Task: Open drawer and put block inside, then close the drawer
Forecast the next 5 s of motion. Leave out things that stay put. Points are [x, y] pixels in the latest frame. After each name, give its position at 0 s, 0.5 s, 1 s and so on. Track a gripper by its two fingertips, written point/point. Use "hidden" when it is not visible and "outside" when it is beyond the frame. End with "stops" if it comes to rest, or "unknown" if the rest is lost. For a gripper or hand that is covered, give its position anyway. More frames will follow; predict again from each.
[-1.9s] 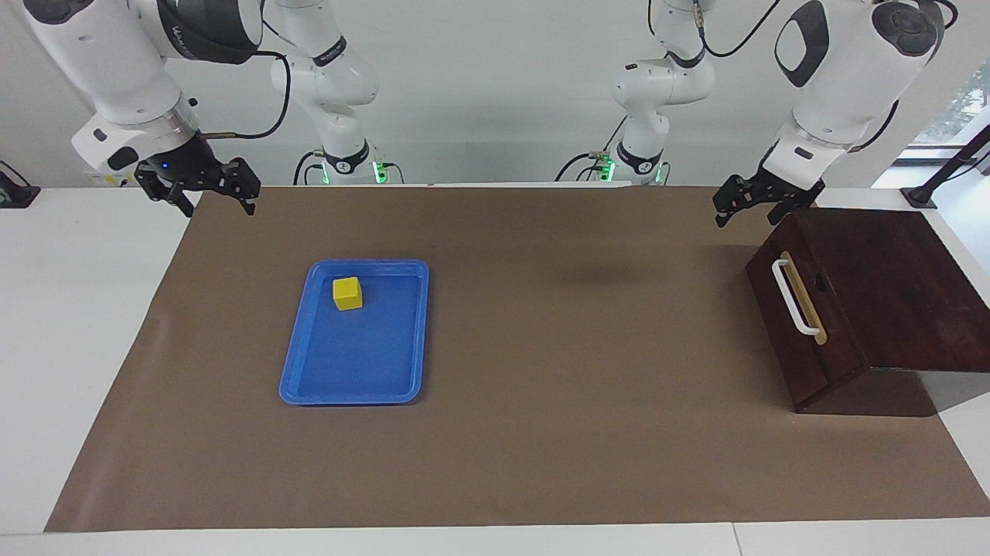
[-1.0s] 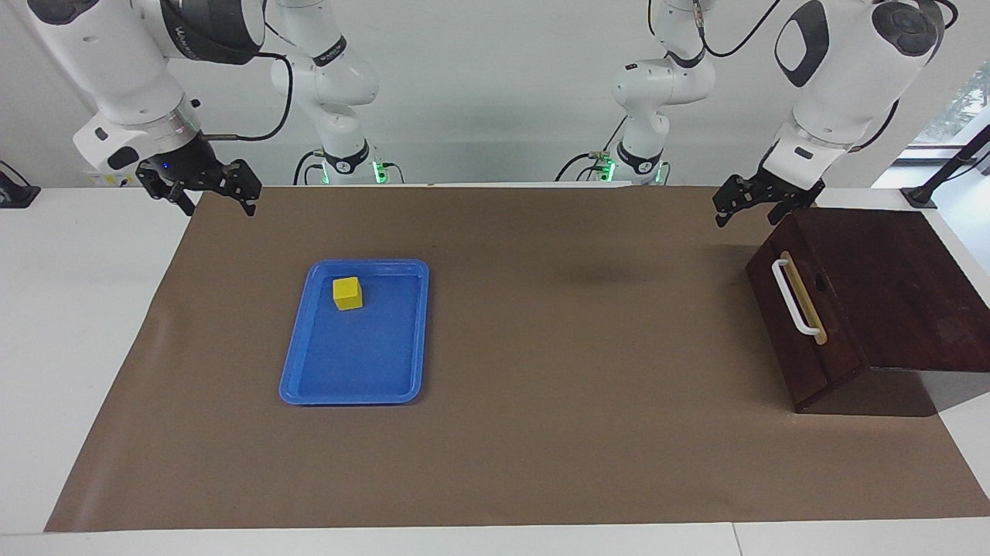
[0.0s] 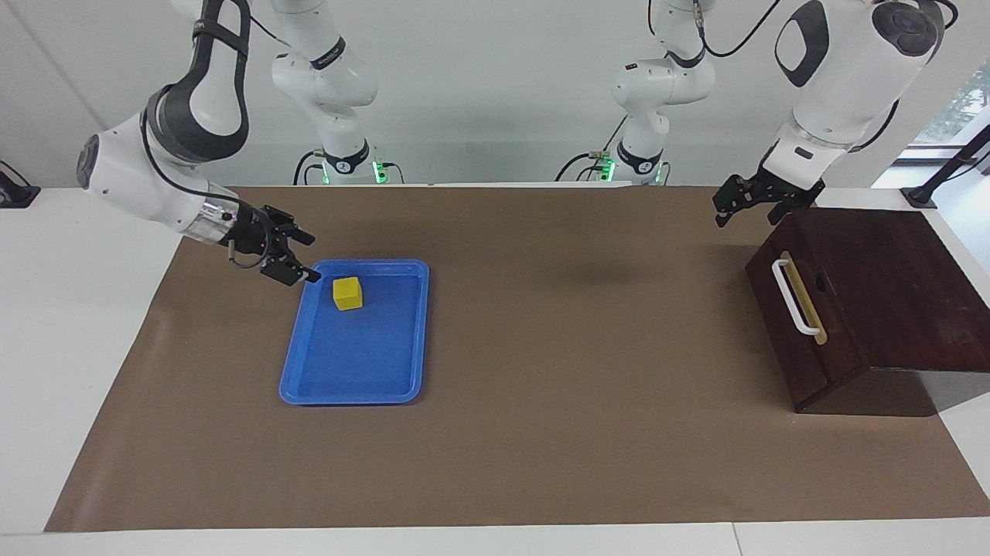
yellow block: [348, 293] [348, 293] [348, 293] [348, 293] [348, 293] [348, 293] [348, 294] [347, 296] [342, 300] [357, 290] [381, 273]
robot's left gripper: [722, 223]/[771, 220] [722, 223]/[771, 220] [722, 223]/[771, 220] [722, 223]/[771, 220] [722, 223]/[771, 220] [722, 223]/[771, 220] [722, 223]/[771, 220] [719, 226]/[770, 223] [723, 266]/[776, 255] [745, 299]/[796, 287] [745, 306]/[795, 295]
robot's right gripper: [317, 246]/[321, 280] [333, 257]/[333, 294] [338, 273]/[342, 307] [336, 281]/[340, 314] [337, 280]/[342, 313] [339, 278]/[344, 311] [342, 281]/[346, 309] [345, 286]/[347, 305] [340, 291]/[342, 311] [354, 280]/[355, 303] [384, 254]/[386, 278]

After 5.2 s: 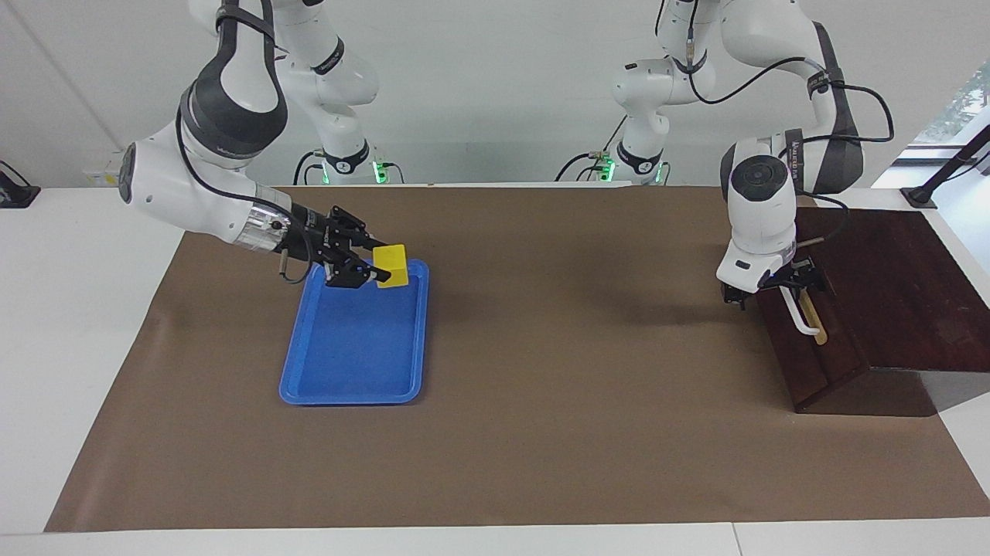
yellow block: [390, 266] [399, 261] [404, 259] [404, 259] [404, 259] [405, 259] [407, 258] [408, 258] [441, 261] [512, 265] [540, 272]
wooden drawer with white handle: [852, 300] [852, 300] [852, 300] [850, 300] [833, 300] [805, 302] [786, 304] stops
robot's left gripper: [747, 308]/[797, 297] [743, 307]/[792, 298] [743, 308]/[792, 299] [740, 308]/[790, 300] [717, 309]/[766, 304] [691, 308]/[740, 305] [677, 306]/[724, 305] [664, 288]/[714, 286] [611, 282]/[645, 259] [597, 291]/[597, 253] [596, 304]/[587, 264]
robot's right gripper: [392, 249]/[394, 274] [395, 247]/[398, 271] [399, 246]/[402, 270] [399, 246]/[402, 270] [399, 246]/[402, 270] [403, 243]/[405, 268] [404, 244]/[406, 269] [404, 244]/[406, 269] [453, 251]/[454, 276] [512, 250]/[513, 274] [542, 261]/[542, 285]

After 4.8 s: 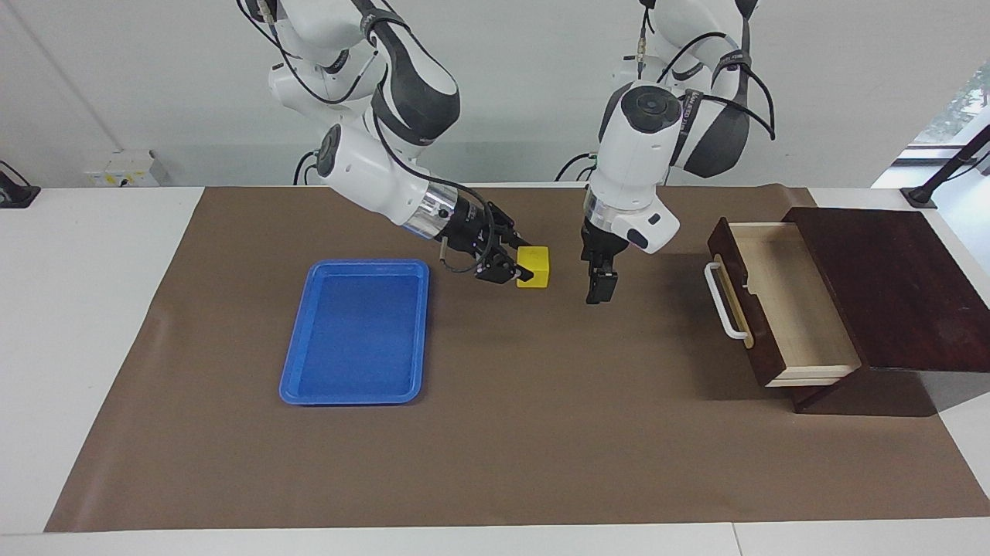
yellow block: [532, 267] [551, 279] [563, 282] [569, 278] stops
robot's right gripper: [531, 253]/[532, 277] [553, 268]/[554, 291] [566, 264]/[567, 288] stops

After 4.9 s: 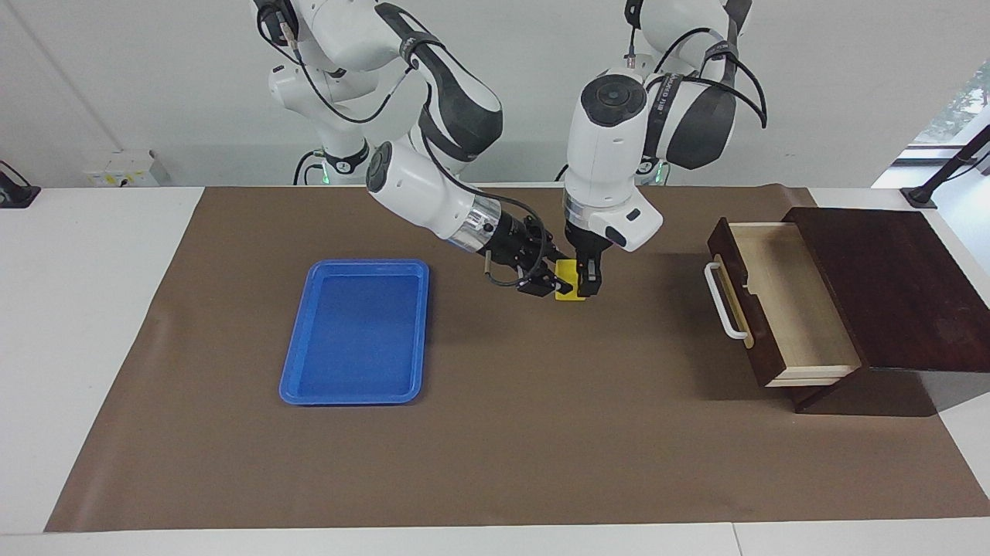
yellow block: [571, 280] [571, 280] [574, 280] [619, 288] [709, 295] [793, 306] [790, 300] [778, 295] [773, 293] [770, 291] [766, 289]
robot's left gripper: [585, 295]/[582, 270] [585, 294]/[582, 270] [588, 296]/[586, 271] [653, 306]/[650, 280] [772, 313]/[771, 287] [830, 325]/[825, 300] [805, 314]/[799, 289] [791, 308]/[784, 284] [788, 307]/[779, 283] [781, 303]/[772, 279] [775, 303]/[766, 279]
robot's right gripper: [568, 265]/[569, 289] [567, 252]/[570, 292] [512, 272]/[507, 318] [383, 285]/[372, 330] [307, 260]/[324, 294] [222, 217]/[273, 224] [196, 184]/[255, 182] [201, 188]/[258, 186] [194, 198]/[250, 197] stops

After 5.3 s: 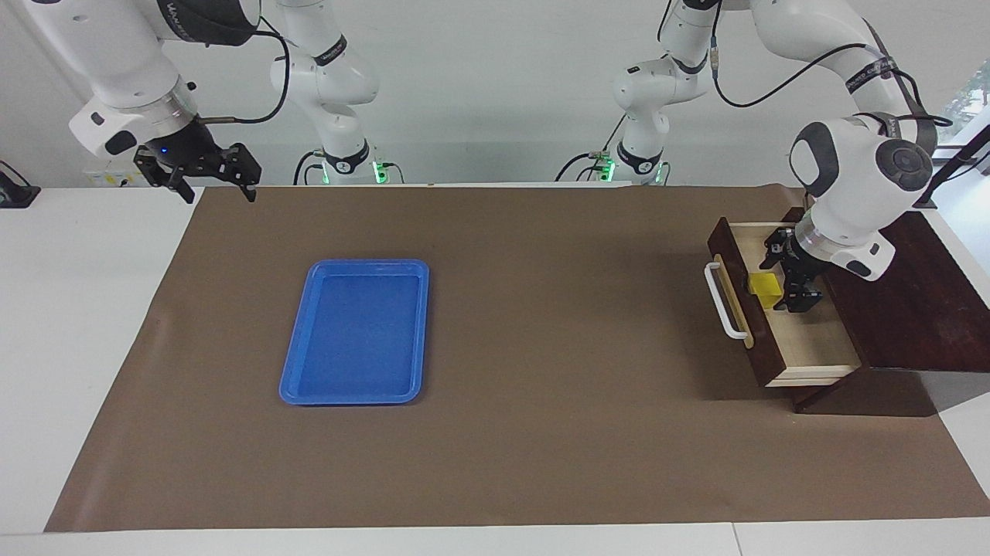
yellow block: [766, 289] [766, 289] [766, 289] [766, 289] [766, 289] [773, 288] [786, 287] hidden hidden hidden hidden
wooden drawer with white handle: [786, 304] [786, 304] [786, 304] [786, 304] [786, 304] [792, 302] [813, 301] [852, 300] stops
robot's left gripper: [779, 306]/[766, 272] [777, 303]/[759, 263] [726, 302]/[714, 262] [729, 306]/[719, 267] [741, 310]/[730, 271] [746, 310]/[737, 271] [790, 308]/[780, 269] [811, 305]/[802, 266] [811, 303]/[802, 264] [778, 274]/[791, 240] [747, 241]/[791, 228]

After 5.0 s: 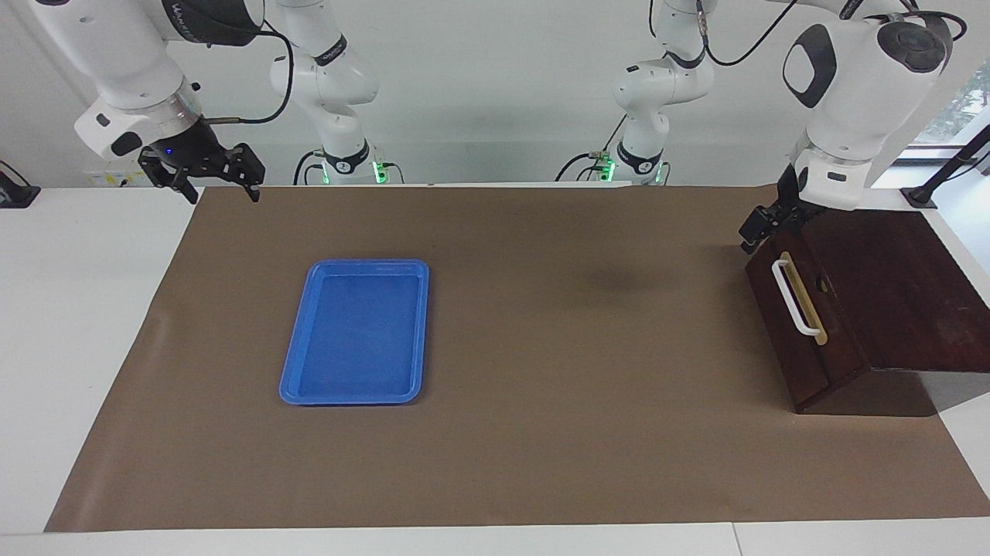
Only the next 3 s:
robot's left gripper: [747, 242]/[791, 228] [710, 225]/[757, 221] [716, 224]/[762, 219] [721, 222]/[768, 215] stops

